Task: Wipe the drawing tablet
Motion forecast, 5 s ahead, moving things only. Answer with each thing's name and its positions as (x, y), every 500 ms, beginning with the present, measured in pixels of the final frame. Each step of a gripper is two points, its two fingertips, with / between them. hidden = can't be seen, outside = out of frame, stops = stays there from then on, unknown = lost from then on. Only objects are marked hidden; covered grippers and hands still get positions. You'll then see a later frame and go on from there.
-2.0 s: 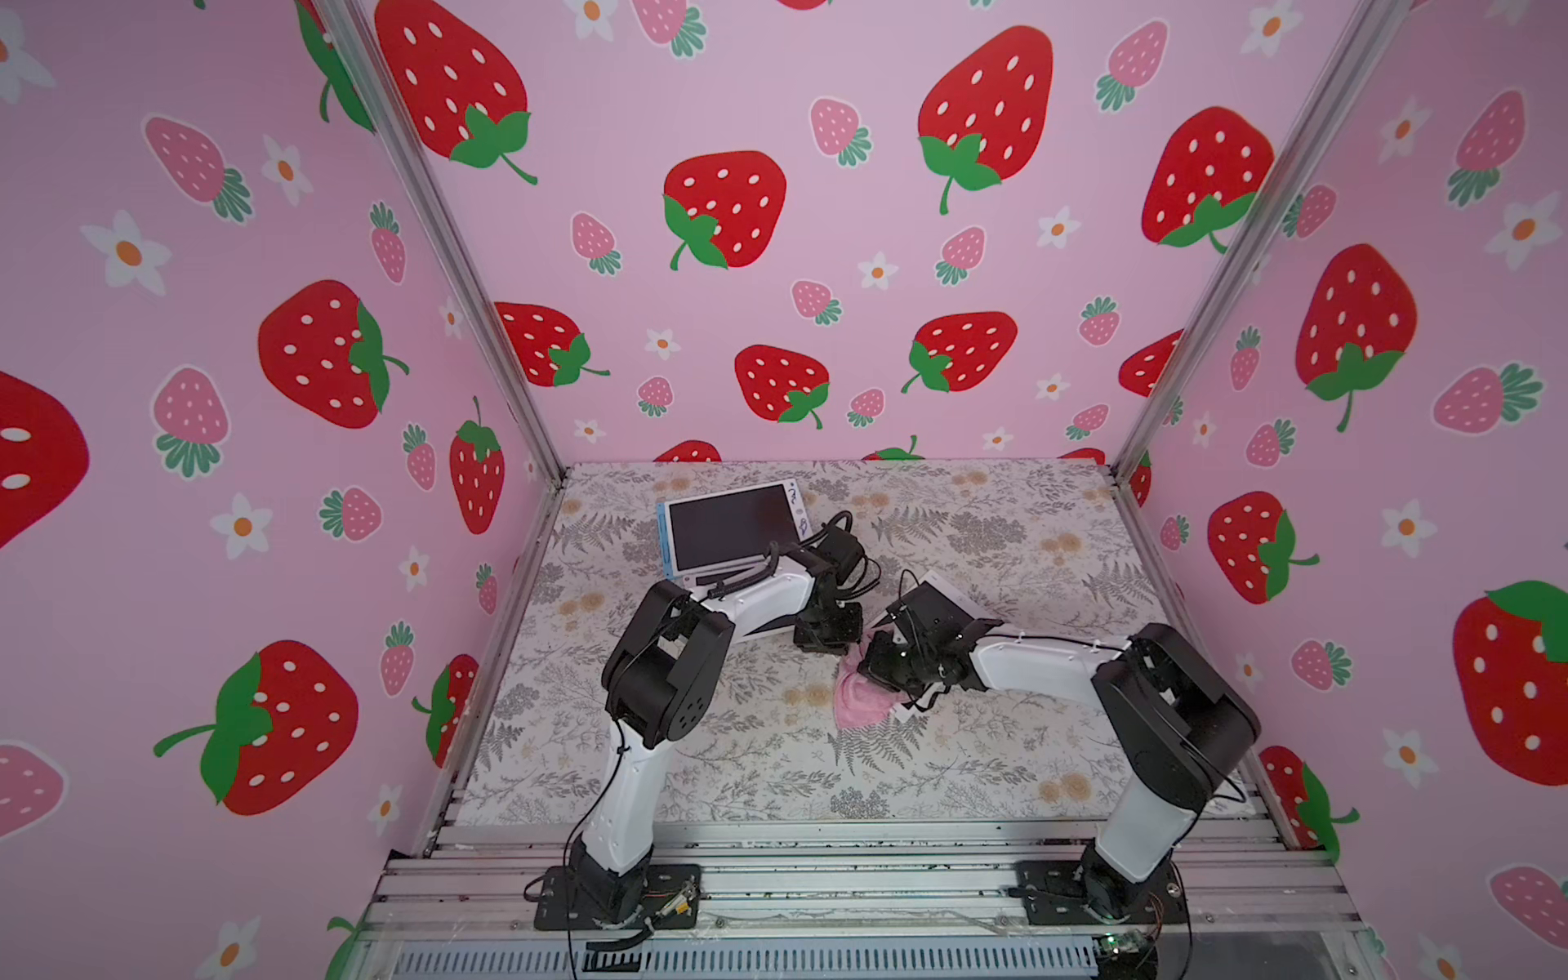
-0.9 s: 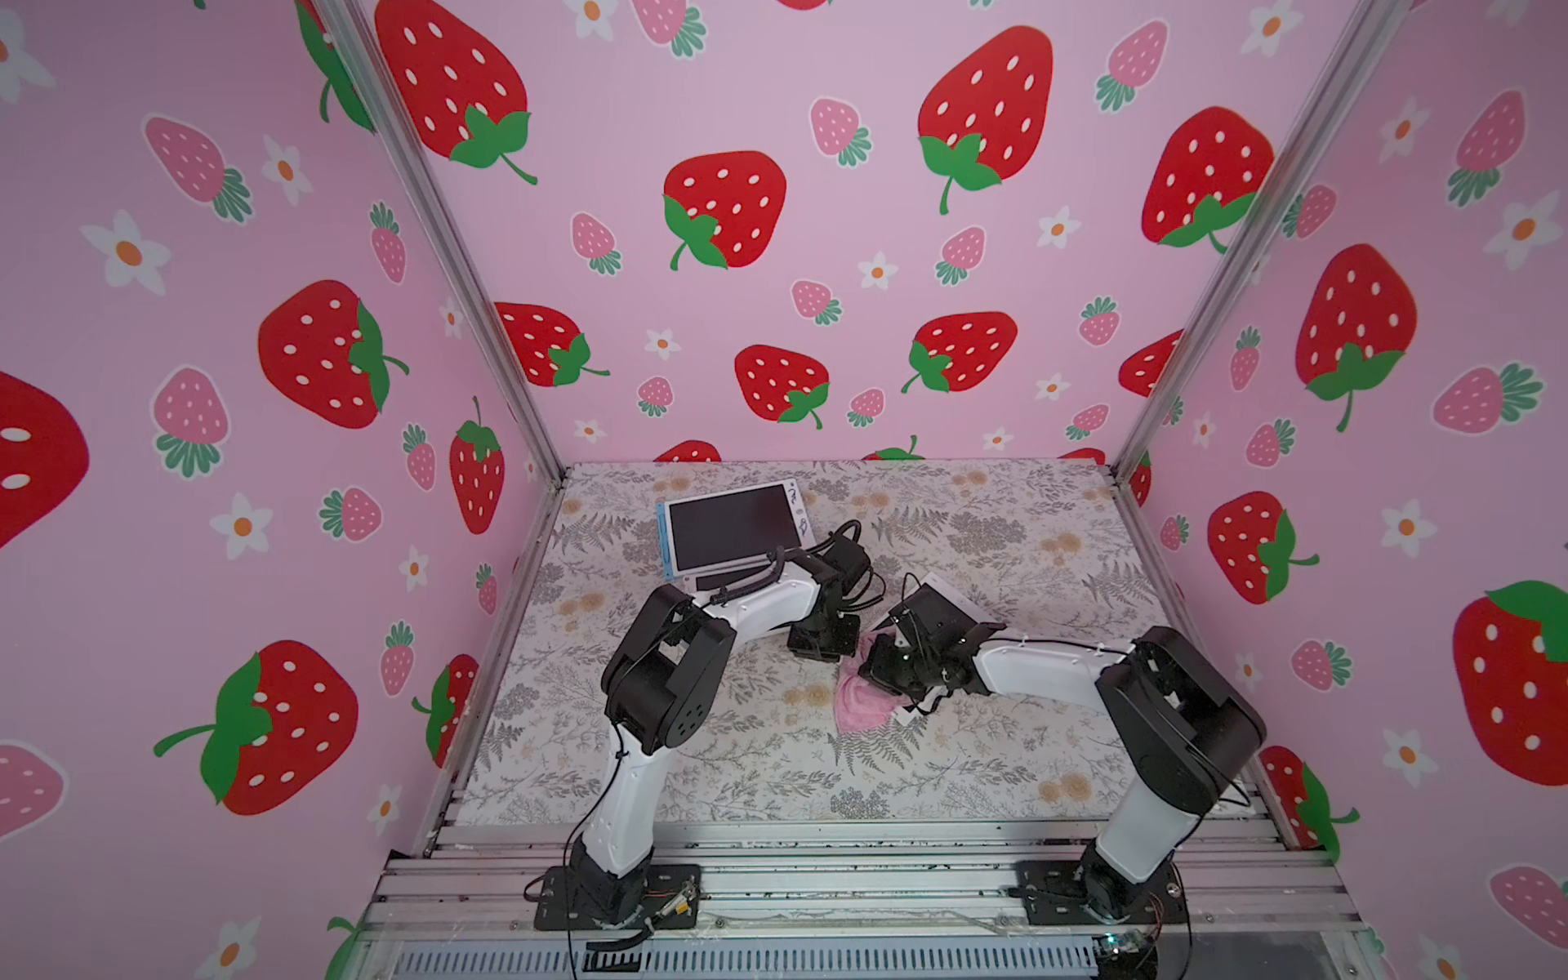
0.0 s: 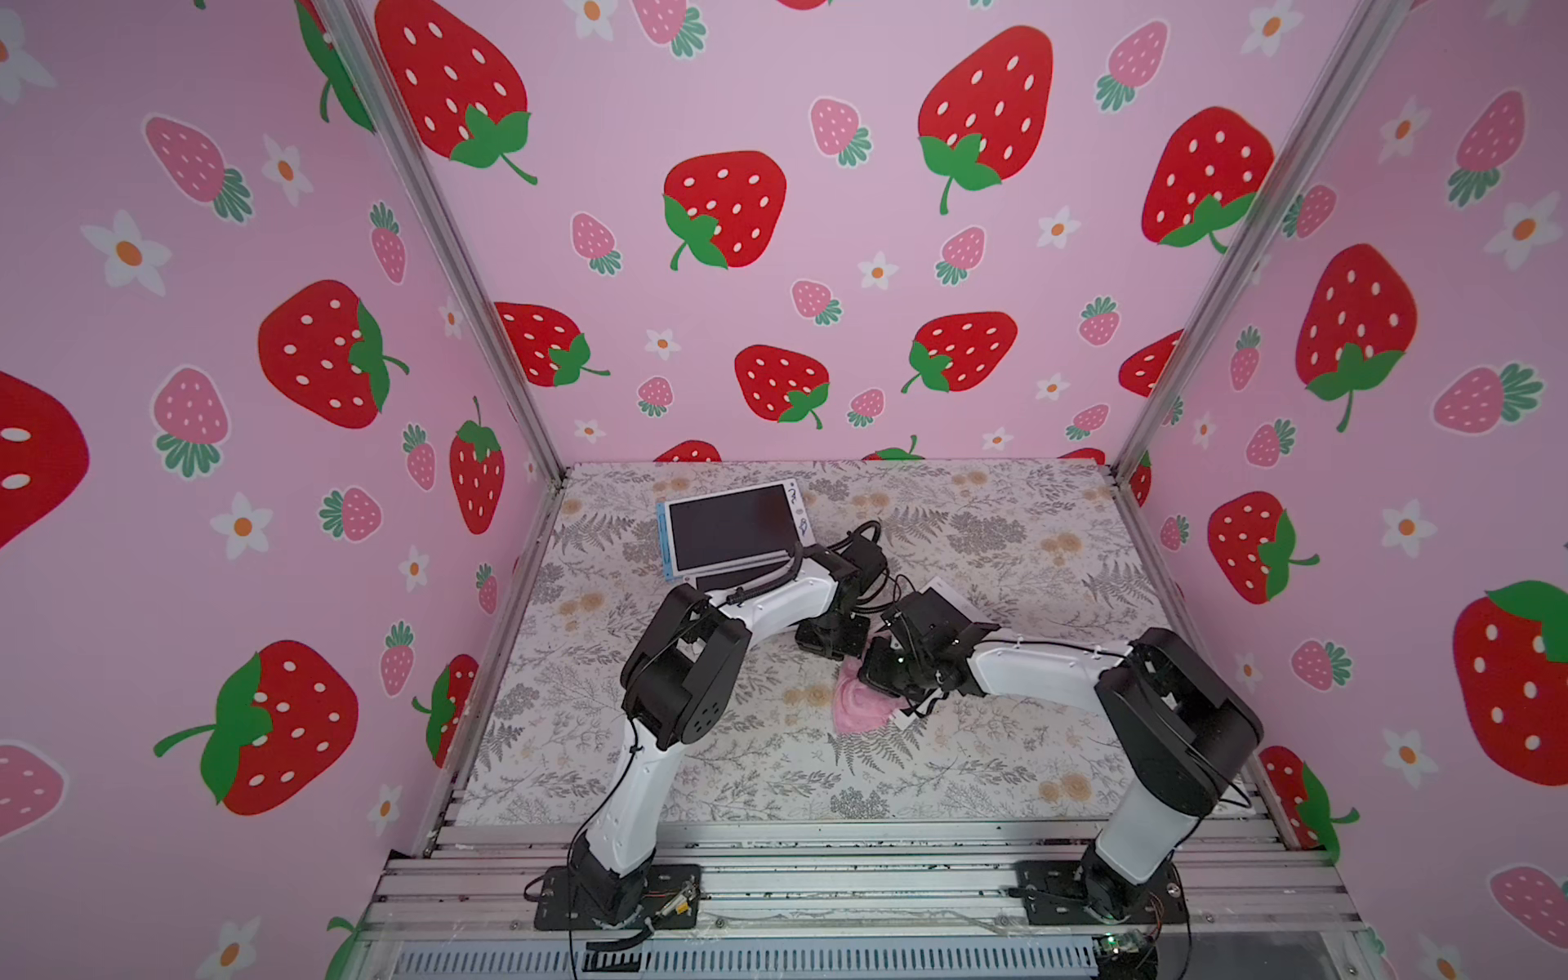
pink cloth: (867, 691) (877, 706) (929, 736) (1019, 750) (1017, 701) stops
white drawing tablet: (924, 657) (924, 657) (924, 657) (924, 657) (924, 659) (924, 659) (886, 661) (873, 660) (892, 644) (955, 594) (921, 592)
left gripper: (838, 659)/(848, 654) (840, 661)/(850, 657) (840, 661)/(850, 657) (837, 662)/(848, 657) (829, 669)/(845, 661) (843, 693)/(866, 672) (804, 681)/(829, 658) (783, 673)/(807, 651) (794, 660)/(818, 639) (807, 616)/(830, 597) (773, 623)/(801, 598)
right gripper: (860, 676)/(865, 684) (870, 693)/(875, 701) (917, 721)/(924, 729) (1003, 715)/(1021, 732) (1009, 606)/(1048, 644) (973, 597)/(1008, 618) (938, 617)/(966, 636) (925, 621)/(950, 643) (940, 608)/(952, 629) (970, 574)/(981, 588) (911, 585)/(921, 595)

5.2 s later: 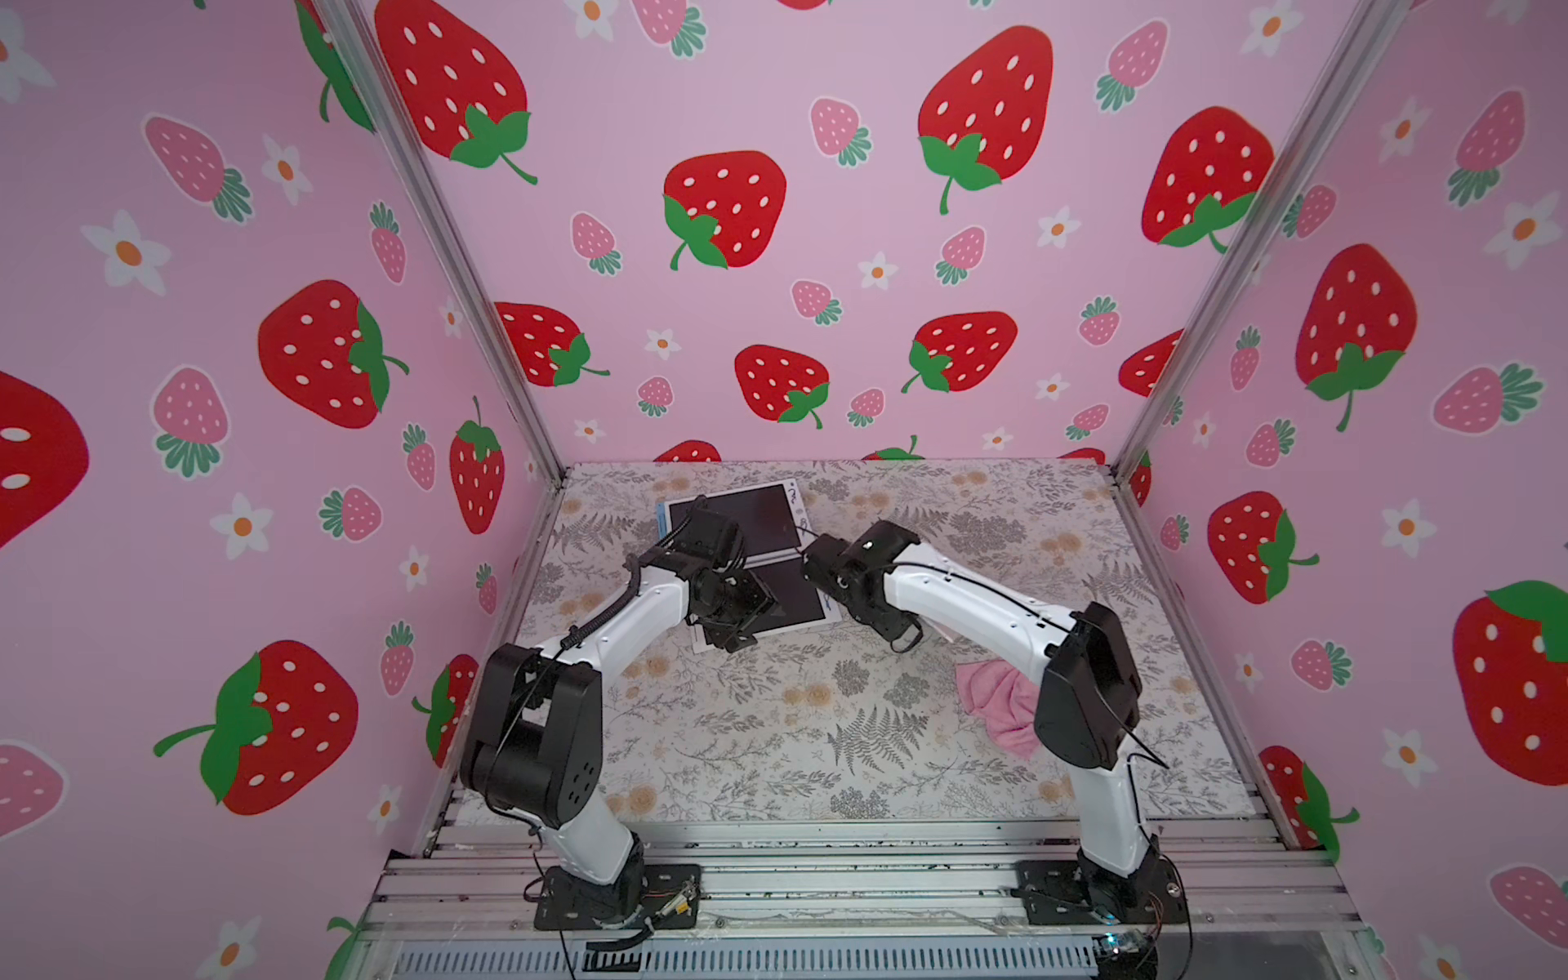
pink cloth: (1017, 701) hidden (1017, 701) (1014, 701) (1010, 697) (932, 637) (884, 624) (909, 615) (933, 606) (920, 619) (898, 631)
white drawing tablet: (872, 608) (902, 647) (889, 666) (889, 666) (889, 666) (891, 666) (893, 665) stops
left gripper: (742, 644)/(774, 612) (725, 659)/(757, 630) (725, 661)/(755, 632) (796, 710)/(833, 696) (796, 715)/(829, 704) (803, 714)/(830, 706) (809, 707)/(834, 699) (817, 697)/(843, 687) (825, 687)/(852, 676) stops
right gripper: (855, 605)/(865, 615) (755, 652)/(772, 671) (789, 679)/(811, 710) (990, 679)/(1034, 720) (1008, 691)/(1026, 706) (929, 626)/(936, 636) (882, 618)/(887, 627) (911, 606)/(916, 615) (941, 595)/(946, 603) (924, 611)/(929, 618) (896, 626)/(901, 633)

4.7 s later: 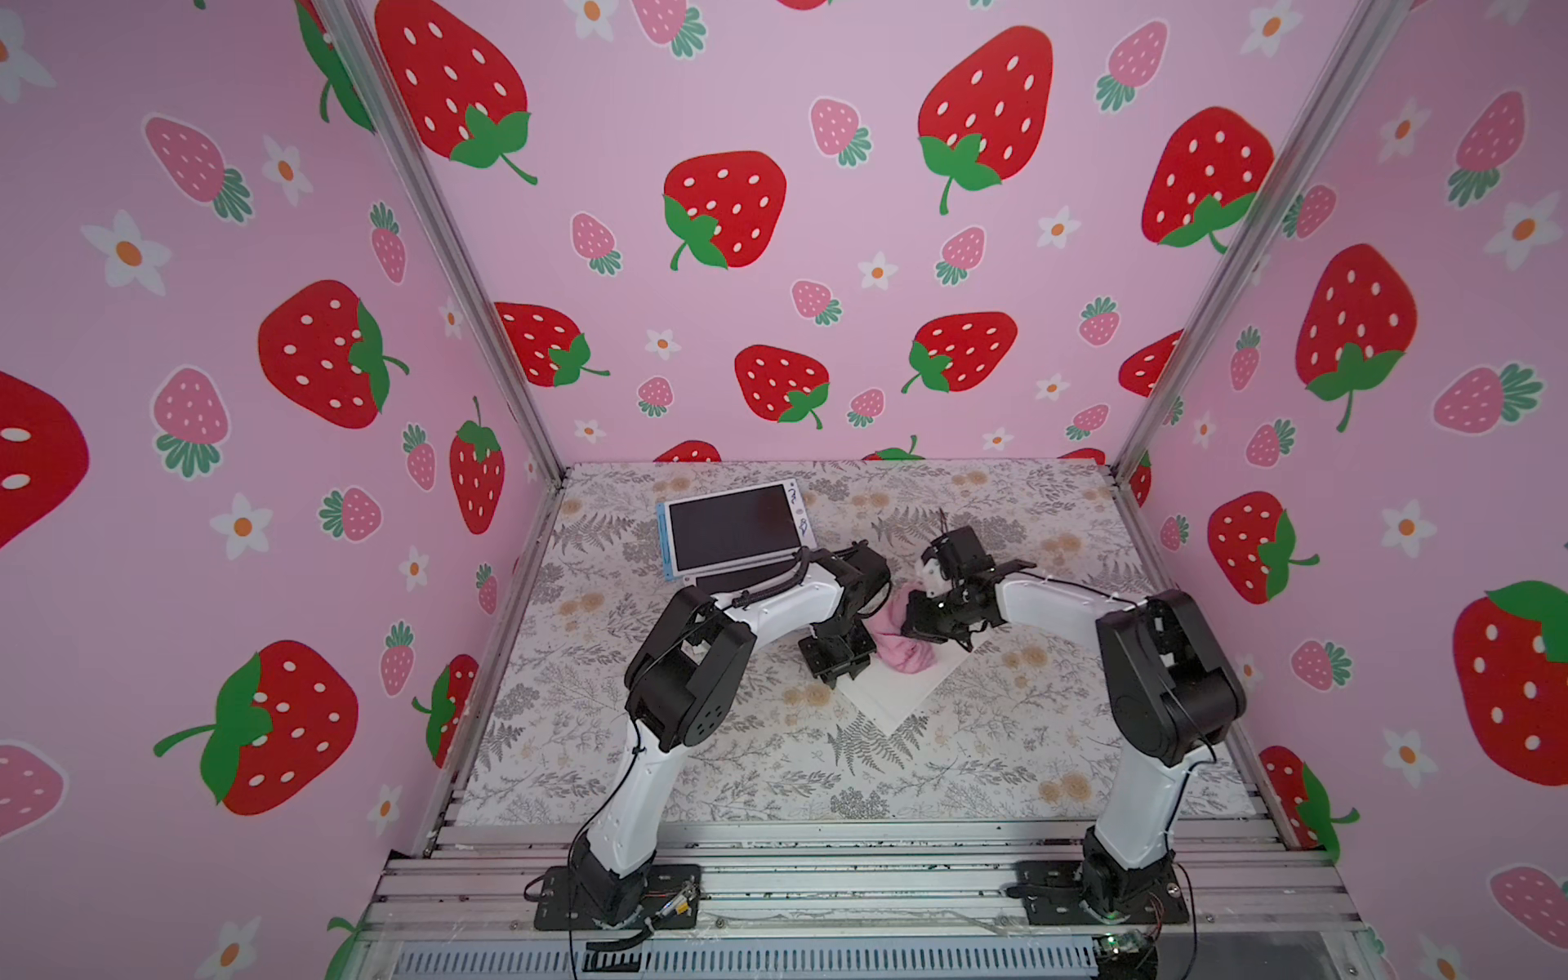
pink cloth: (904, 630) (894, 631) (946, 622) (966, 621) (955, 635) (943, 653) (929, 676) (884, 705) (886, 673) (890, 642) (874, 646)
right gripper: (904, 625)/(909, 632) (891, 626)/(896, 634) (951, 615)/(956, 623) (976, 620)/(981, 627) (964, 634)/(969, 641) (949, 650)/(953, 658) (931, 671)/(936, 679) (886, 699)/(891, 706) (889, 664)/(894, 671) (893, 635)/(898, 643) (870, 639)/(875, 646)

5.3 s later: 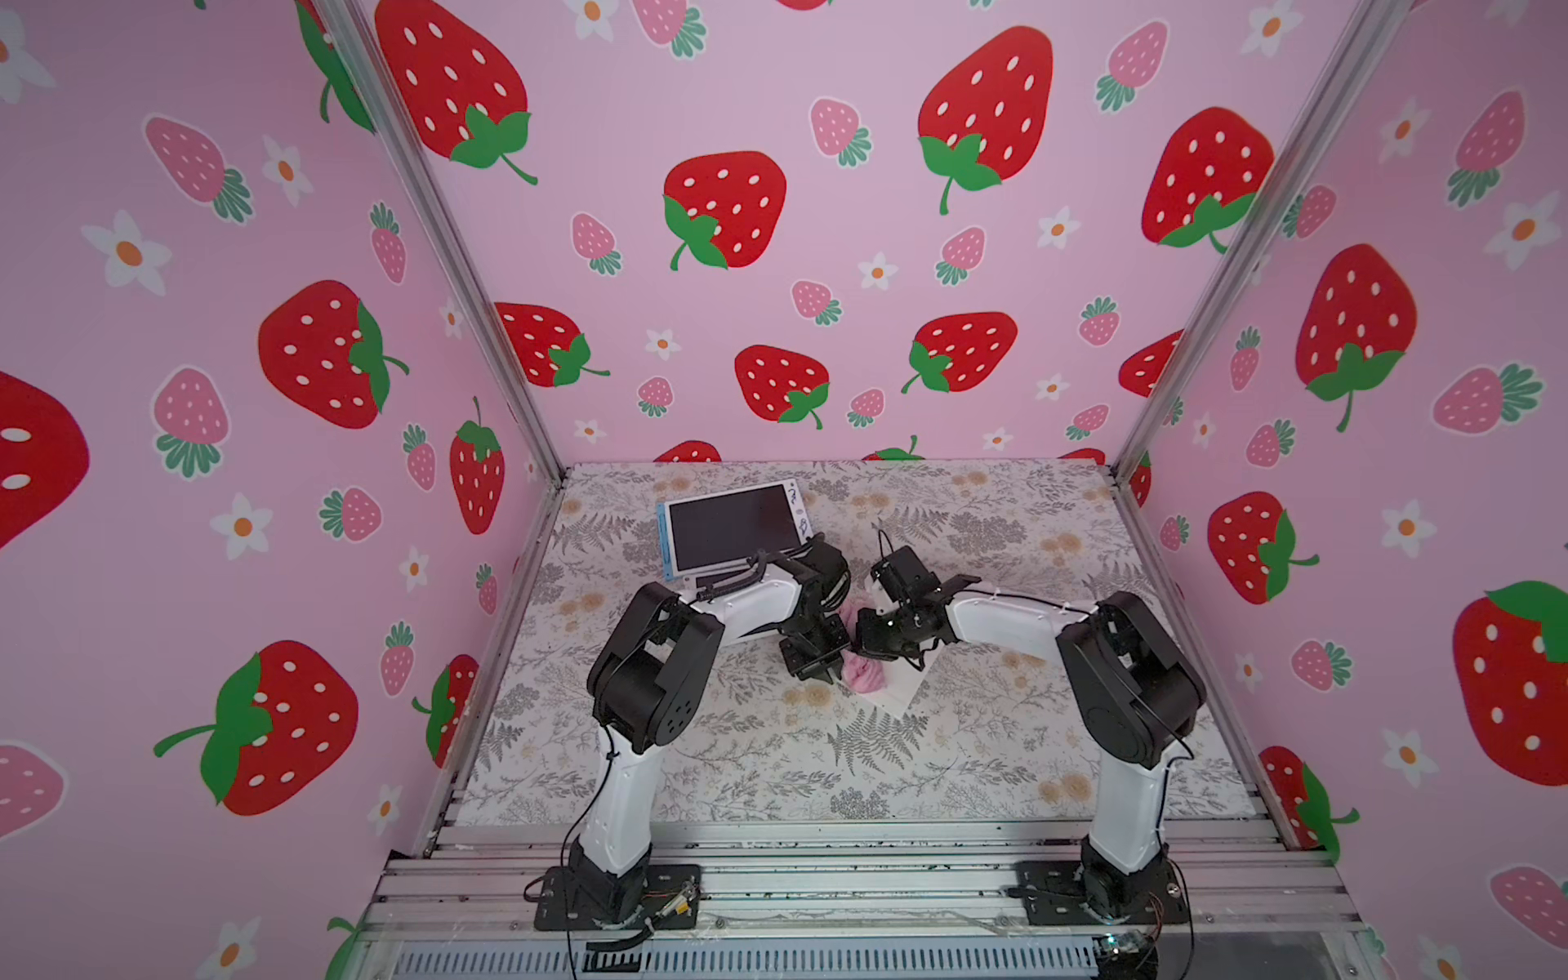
pink cloth: (862, 654) (938, 625) (981, 675) (993, 694) (977, 679) (877, 615) (977, 679) stops
white drawing tablet: (889, 642) (889, 642) (899, 639) (917, 614) (938, 576) stops
white drawing tablet with blue label: (762, 598) (762, 598) (762, 598) (762, 598) (762, 598) (762, 598) (762, 598) (762, 598) (762, 600) (768, 624) (787, 677)
left gripper: (818, 684)/(840, 671) (821, 684)/(843, 674) (848, 689)/(873, 669) (863, 666)/(887, 642) (867, 620)/(892, 598) (693, 644)/(715, 605) (674, 654)/(701, 622) (670, 632)/(697, 604) (675, 625)/(698, 598) (682, 642)/(706, 612) (697, 692)/(718, 662)
right gripper: (853, 644)/(858, 652) (946, 617)/(951, 625) (986, 665)/(991, 673) (995, 681)/(1000, 688) (980, 664)/(985, 671) (879, 610)/(885, 620) (953, 649)/(1000, 674) (841, 592)/(873, 612) (814, 569)/(840, 590) (821, 595)/(846, 617) (845, 652)/(869, 674)

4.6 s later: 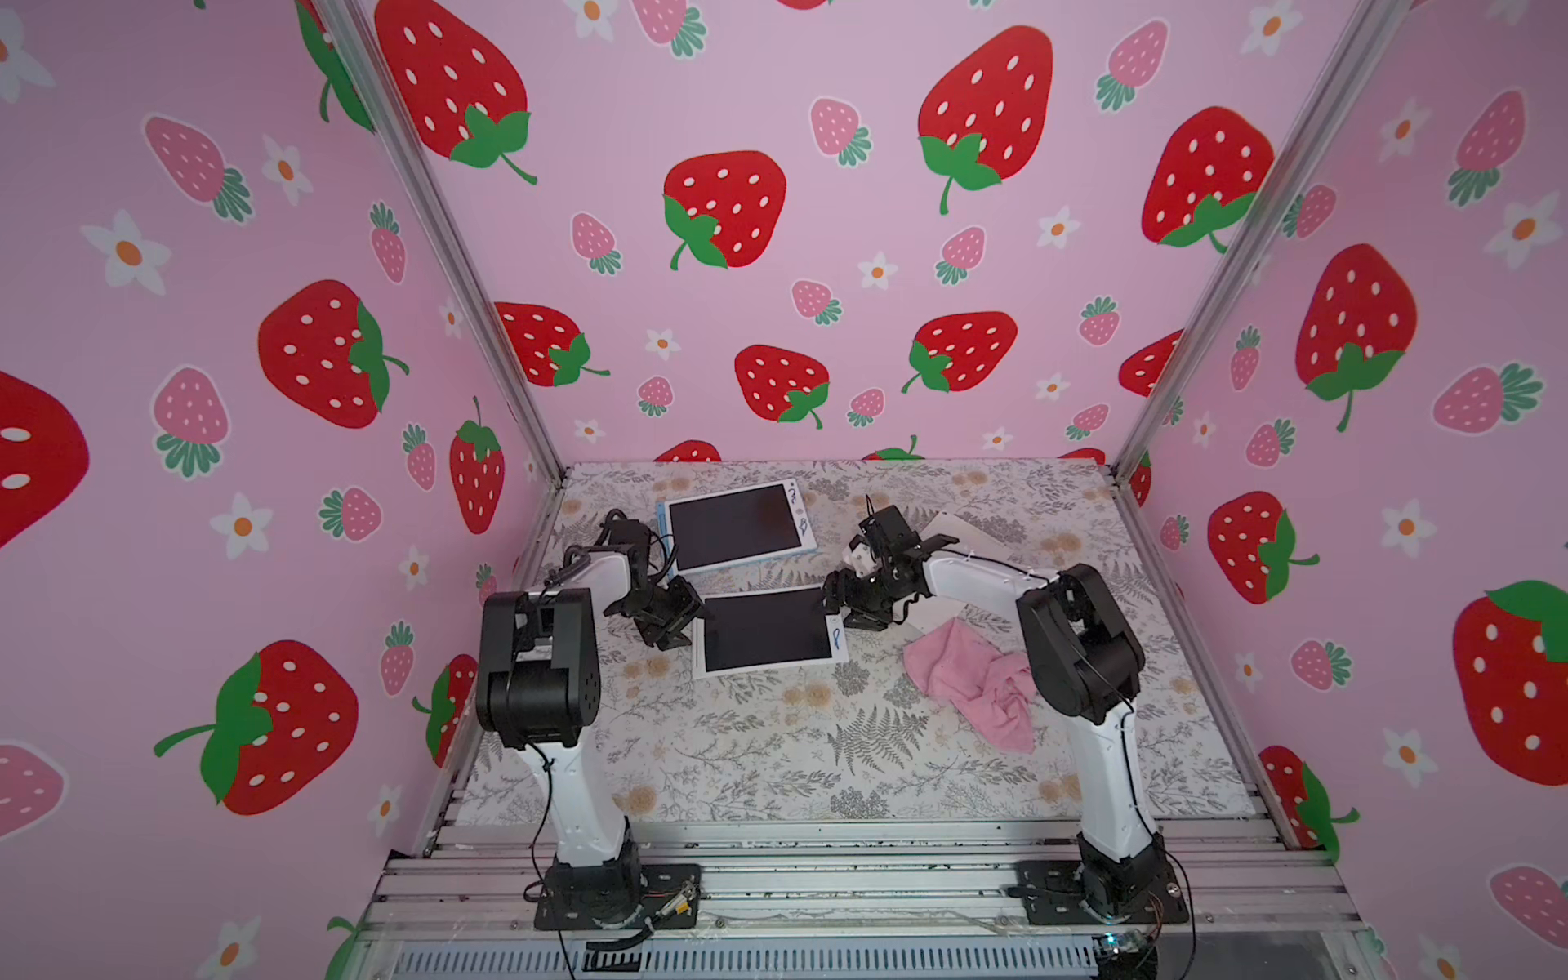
pink cloth: (973, 679) (980, 684) (977, 682) (977, 681) (926, 670) (827, 655) (800, 657) (814, 652) (863, 637) (855, 641) (843, 647)
white drawing tablet with blue label: (769, 630) (791, 688) stops
left gripper: (683, 647)/(708, 615) (701, 703)/(720, 674) (698, 692)/(720, 666) (694, 689)/(719, 664) (692, 697)/(718, 676) (696, 702)/(719, 687) stops
right gripper: (823, 603)/(848, 625) (850, 664)/(875, 686) (898, 665)/(922, 688) (927, 666)/(947, 684) (889, 665)/(900, 675) (818, 667)/(825, 677) (800, 671)/(807, 681) (812, 667)/(819, 677) (855, 657)/(862, 666) (854, 662)/(861, 672) (848, 669)/(856, 679)

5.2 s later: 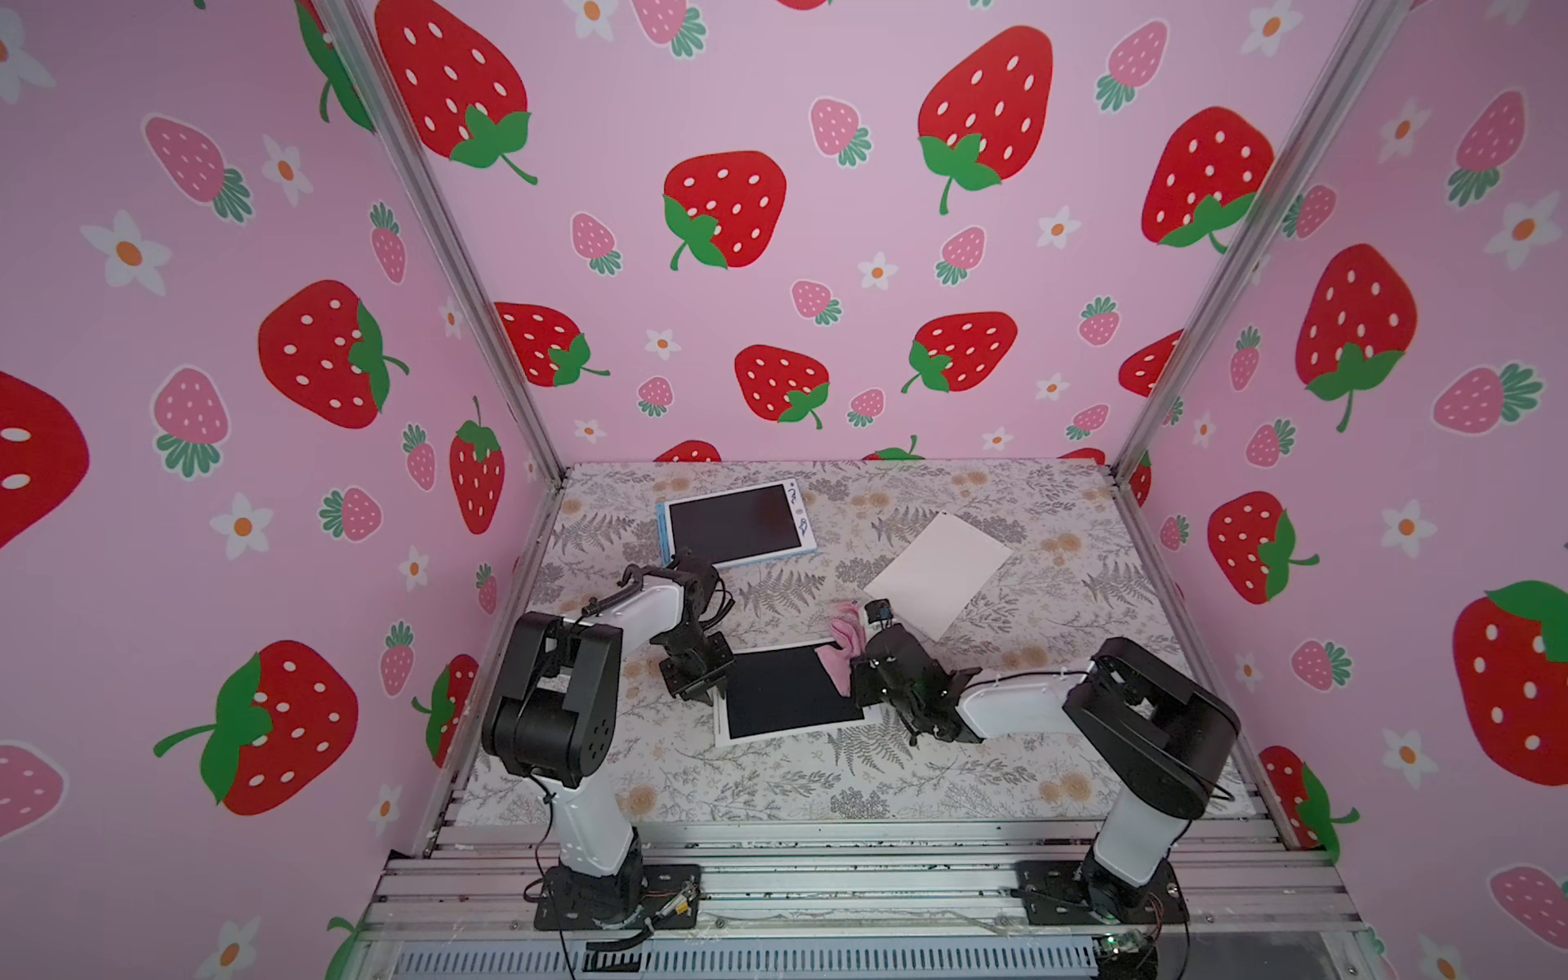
pink cloth: (845, 649) (840, 661) (852, 669) (859, 671) (854, 673) (875, 640) (850, 614) (848, 631) (833, 665) stops
right gripper: (850, 671)/(858, 681) (849, 678)/(857, 687) (856, 684)/(864, 693) (862, 684)/(869, 693) (856, 686)/(864, 695) (873, 657)/(881, 666) (847, 629)/(854, 639) (850, 650)/(857, 660) (835, 682)/(842, 692) stops

